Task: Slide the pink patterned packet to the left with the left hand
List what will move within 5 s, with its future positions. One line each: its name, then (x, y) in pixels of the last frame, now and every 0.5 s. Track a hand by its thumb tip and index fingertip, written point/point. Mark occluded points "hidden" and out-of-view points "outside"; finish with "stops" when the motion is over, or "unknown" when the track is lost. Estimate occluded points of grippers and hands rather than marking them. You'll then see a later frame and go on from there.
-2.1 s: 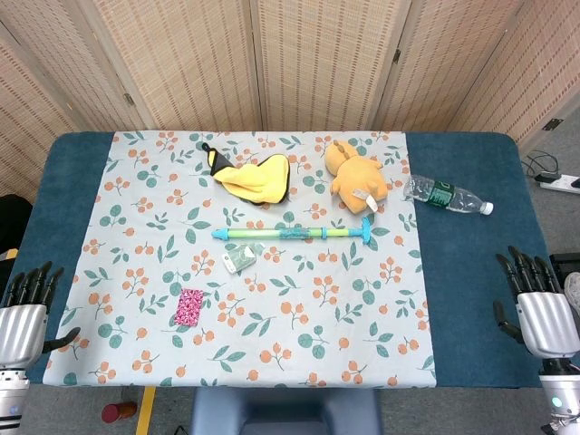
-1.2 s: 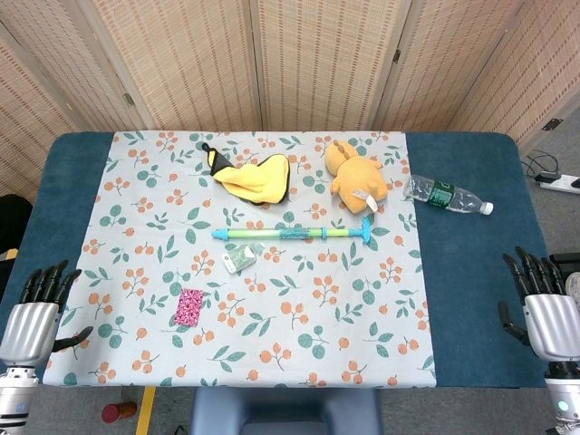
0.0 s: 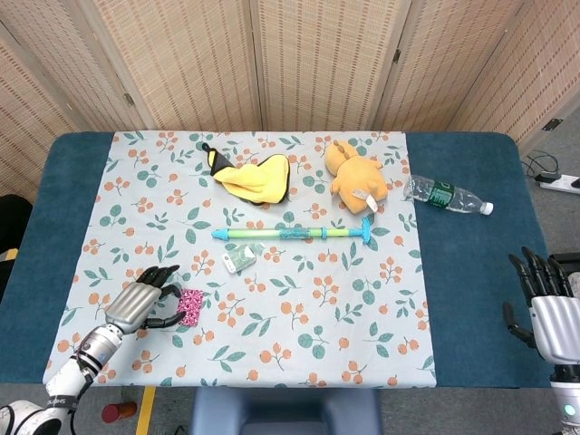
pink patterned packet: (188, 307) (188, 307) (188, 307) (184, 306) (178, 305) (178, 305) (171, 306) (157, 307) (152, 307) (128, 309) (126, 310)
left robot hand: (185, 314)/(180, 295) (197, 320)/(191, 303) (205, 322)/(198, 305) (193, 317)/(185, 302) (172, 308)/(164, 296) (195, 315)/(187, 301) (189, 315)/(180, 303) (173, 314)/(164, 304) (170, 316)/(161, 306) (154, 314)/(143, 307) (155, 315)/(149, 298)

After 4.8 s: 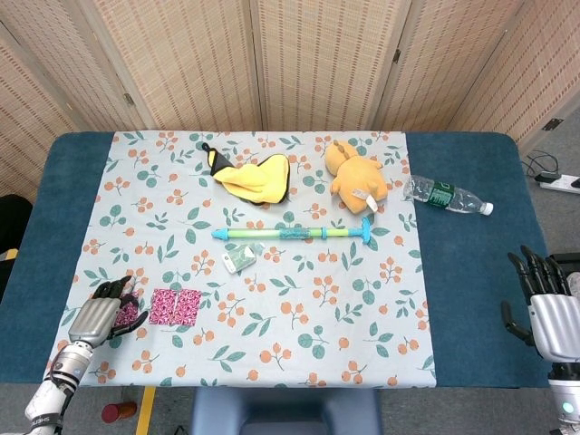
pink patterned packet: (188, 307) (188, 307) (188, 307) (188, 307) (188, 307) (187, 306) (182, 302) (159, 299) (125, 304) (125, 307) (125, 309)
left robot hand: (147, 312)/(138, 304) (167, 320)/(167, 289) (180, 323)/(186, 285) (182, 327)/(189, 287) (184, 328)/(191, 287) (184, 326)/(189, 286) (180, 321)/(182, 282) (159, 317)/(157, 281) (124, 321)/(118, 287) (124, 326)/(119, 291) (123, 328)/(119, 292)
right robot hand: (504, 302)/(508, 253) (511, 304)/(517, 256) (517, 306)/(524, 258) (517, 306)/(524, 258) (517, 306)/(525, 258) (518, 305)/(525, 258) (520, 304)/(528, 256) (521, 301)/(528, 253) (518, 299)/(525, 250) (518, 302)/(526, 253) (519, 303)/(527, 254)

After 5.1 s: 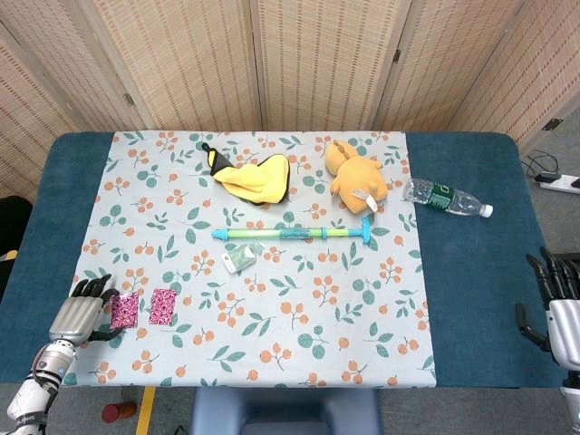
pink patterned packet: (162, 306) (162, 306) (162, 306) (162, 306) (162, 306) (162, 306) (162, 306) (153, 304) (125, 308) stops
clear plastic bottle with green label: (447, 198) (447, 199) (446, 200) (445, 205) (444, 208) (443, 213) (441, 223) stops
left robot hand: (122, 328)/(119, 293) (124, 327)/(121, 290) (124, 331)/(122, 290) (134, 328)/(134, 286) (156, 328)/(161, 286) (162, 327)/(166, 286) (162, 324)/(165, 286) (151, 321)/(151, 286) (125, 326)/(120, 290) stops
right robot hand: (519, 304)/(527, 255) (520, 305)/(528, 256) (519, 305)/(527, 256) (524, 307)/(533, 258) (528, 307)/(539, 259) (529, 307)/(540, 258) (529, 305)/(540, 257) (529, 304)/(539, 256) (524, 301)/(533, 253) stops

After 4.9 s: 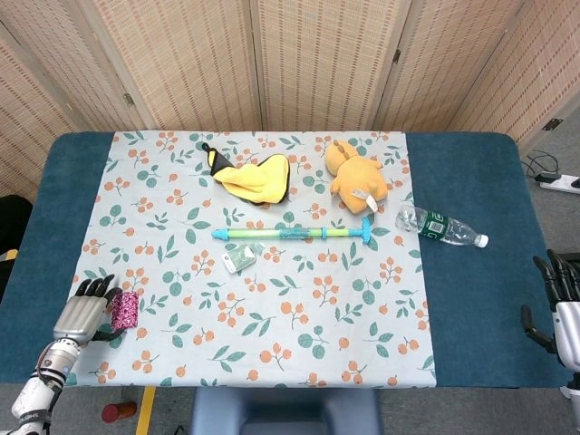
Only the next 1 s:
left robot hand: (125, 328)/(121, 290) (114, 321)/(112, 278) (91, 312)/(80, 267)

